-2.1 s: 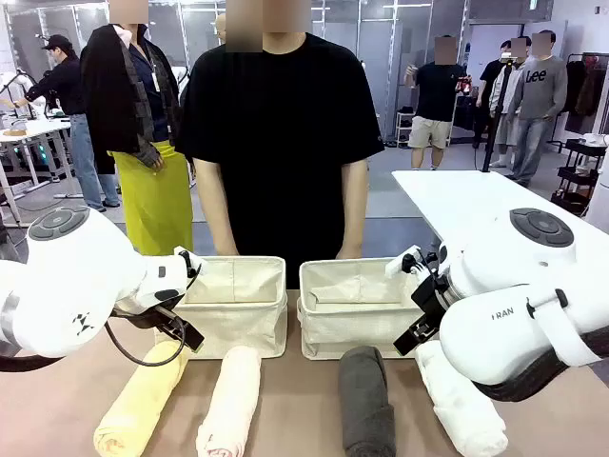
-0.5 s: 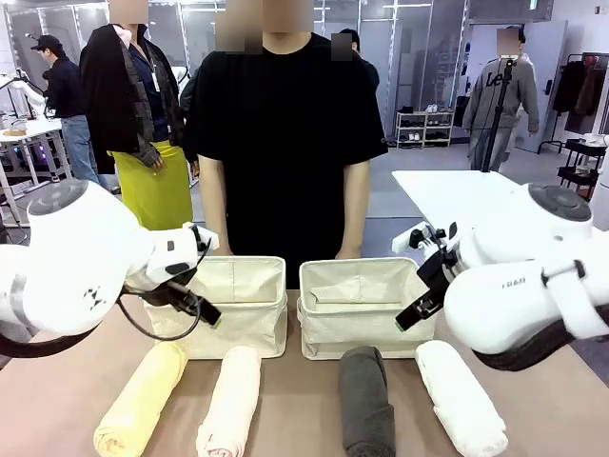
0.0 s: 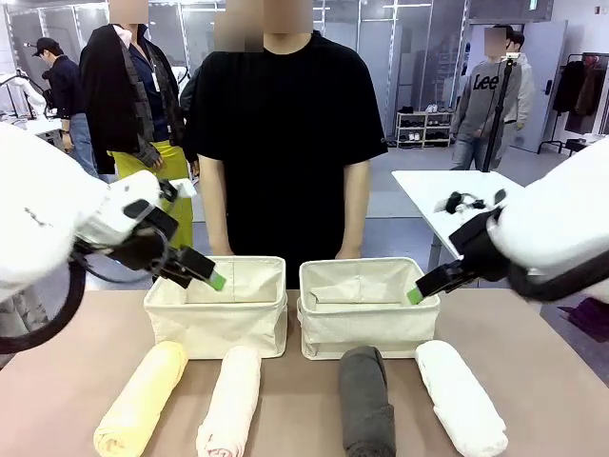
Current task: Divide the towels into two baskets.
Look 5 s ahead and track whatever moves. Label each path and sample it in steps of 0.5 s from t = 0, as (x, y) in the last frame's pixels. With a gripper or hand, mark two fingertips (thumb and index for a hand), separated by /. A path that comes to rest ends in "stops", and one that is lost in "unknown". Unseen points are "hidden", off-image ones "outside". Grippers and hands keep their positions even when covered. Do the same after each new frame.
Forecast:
hand on the left: (235, 274)/(228, 291) (236, 274)/(229, 291) (237, 274)/(230, 291) (238, 273)/(231, 290) (239, 273)/(232, 290) (240, 272)/(234, 290) (245, 269)/(238, 287) (257, 269)/(249, 286) (258, 267)/(250, 284) (255, 265)/(248, 282) (248, 262)/(240, 280)
hand on the right: (335, 273)/(341, 291) (335, 274)/(341, 292) (337, 275)/(342, 293) (338, 275)/(344, 293) (339, 276)/(344, 294) (338, 273)/(344, 291) (340, 256)/(348, 273) (365, 239)/(371, 257) (363, 238)/(368, 258) (360, 238)/(367, 258) (354, 236)/(362, 257)
robot's left gripper: (220, 282)/(190, 279) (174, 224)/(152, 239) (57, 173)/(44, 196) outside outside stops
robot's right gripper: (443, 288)/(412, 296) (476, 265)/(467, 249) (606, 274)/(607, 242) outside outside outside outside outside outside outside (607, 307)/(596, 294)

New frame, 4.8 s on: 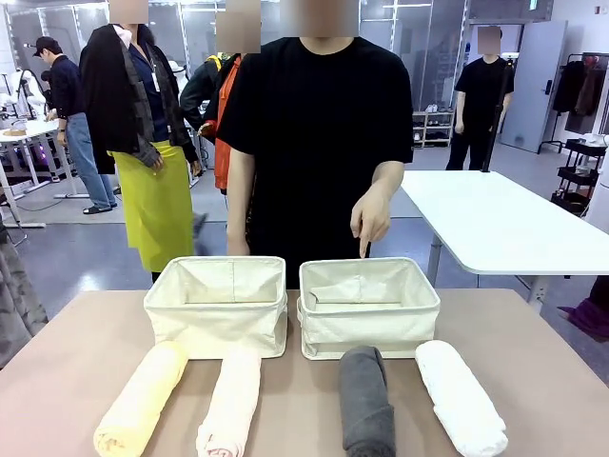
white rolled towel: (461, 398) (461, 398) (461, 398) (461, 398) (461, 398) (461, 398) (461, 398) (461, 398) (460, 398) (460, 394) (470, 368)
hand on the left: (250, 262)/(243, 280) (244, 263)/(235, 281) (245, 264)/(237, 282) (245, 265)/(238, 283) (243, 267)/(236, 284) stops
robot's right gripper: outside (557, 318)/(541, 323) (509, 327)/(484, 346) (513, 325)/(487, 343) (484, 337)/(449, 355) (488, 361)/(446, 374) (472, 366)/(427, 374) (475, 380)/(430, 386) (474, 396)/(434, 400) (465, 397)/(435, 400) (474, 358)/(446, 367)

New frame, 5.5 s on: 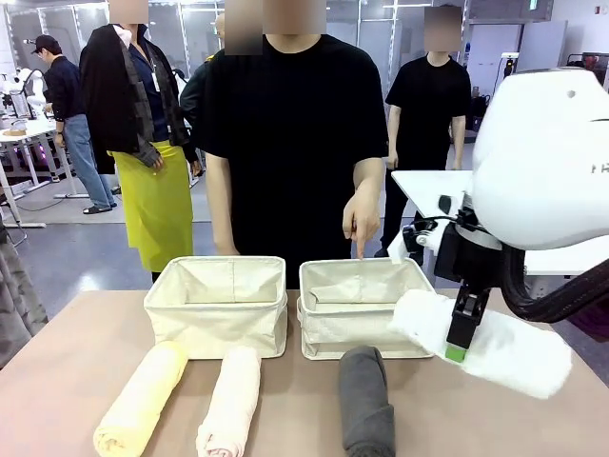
white rolled towel: (481, 343) (474, 336) (428, 308) (376, 278) (362, 272) (360, 273) (361, 269) (359, 271) (356, 282) (354, 299) (354, 299)
hand on the right: (347, 238)/(361, 260) (347, 237)/(361, 259) (347, 238)/(361, 259) (347, 242)/(360, 263) (346, 256)/(355, 275) (344, 270)/(352, 288) stops
robot's right gripper: (460, 333)/(452, 357) (463, 333)/(455, 357) (406, 300)/(411, 324) (355, 273)/(362, 293) (349, 272)/(354, 289) (348, 272)/(353, 289) (348, 267)/(354, 282) (347, 269)/(351, 282) (347, 264)/(354, 283) stops

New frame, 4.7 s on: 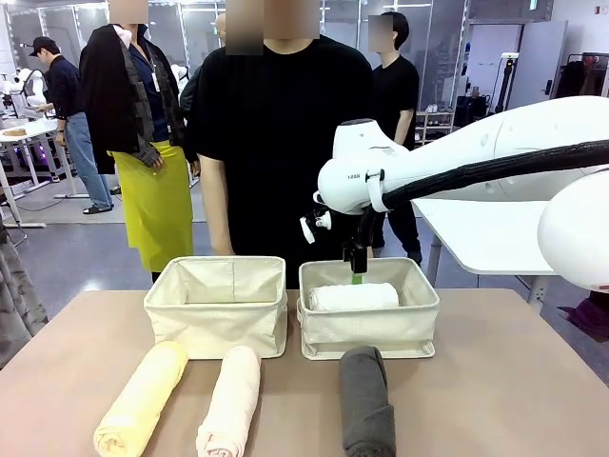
hand on the left: (235, 272)/(228, 289) (238, 272)/(231, 289) (240, 272)/(233, 289) (241, 271)/(234, 288) (244, 271)/(237, 288) (248, 270)/(242, 287) (254, 270)/(247, 287) (261, 271)/(254, 288) (266, 269)/(260, 287) (264, 270)/(257, 288) (253, 269)/(246, 287)
hand on the right: (345, 272)/(352, 290) (346, 272)/(353, 290) (347, 272)/(354, 290) (348, 272)/(355, 290) (349, 271)/(355, 289) (349, 269)/(356, 287) (350, 263)/(355, 278) (353, 239)/(350, 246) (357, 240)/(367, 266) (362, 239)/(374, 266) (360, 233)/(372, 262)
robot's right gripper: (349, 262)/(356, 282) (349, 262)/(356, 282) (349, 262)/(356, 283) (396, 261)/(404, 277) (484, 275)/(489, 274) (577, 311)/(583, 290) outside outside outside outside (600, 322)/(597, 294)

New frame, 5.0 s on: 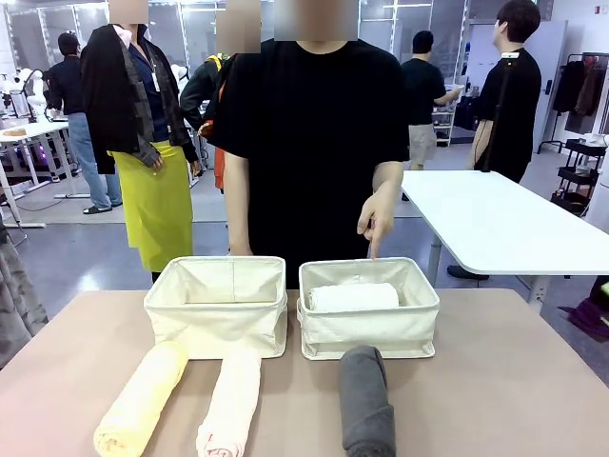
hand on the left: (253, 269)/(246, 287) (247, 270)/(240, 287) (240, 270)/(233, 287) (236, 270)/(229, 288) (237, 270)/(230, 288) (239, 270)/(233, 287) (242, 269)/(236, 286) (245, 268)/(239, 286) (251, 268)/(244, 285) stops
hand on the right: (360, 233)/(372, 262) (355, 234)/(368, 262) (349, 235)/(363, 262) stops
robot's right gripper: (600, 322)/(597, 294) (515, 352)/(486, 336) (463, 348)/(430, 339) (463, 350)/(429, 339) (408, 382)/(359, 375) (405, 397)/(353, 391) (389, 394)/(337, 389) (386, 396)/(334, 392) (390, 395)/(340, 393) (388, 400)/(340, 398) (374, 403)/(349, 402)

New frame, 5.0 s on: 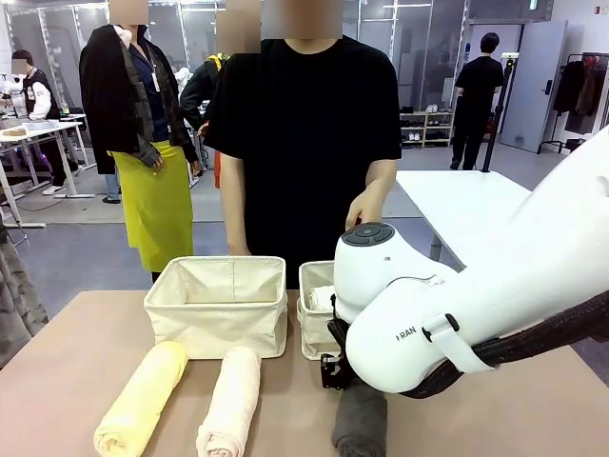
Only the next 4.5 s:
dark gray rolled towel: (361, 405) (359, 391) (375, 367) (387, 350) (381, 306) (366, 259) (362, 253) (361, 261) (360, 270) (360, 280)
hand on the right: (348, 234)/(362, 261) (348, 234)/(362, 261) outside outside outside outside outside outside outside (369, 270)/(375, 288)
robot's right gripper: (374, 403)/(349, 402) (370, 392)/(350, 391) (377, 358)/(356, 360) (384, 340)/(364, 347) (377, 309)/(361, 318) (351, 249)/(347, 262) (353, 254)/(351, 265) (351, 256)/(350, 267) (348, 270)/(348, 280) (352, 275)/(352, 295)

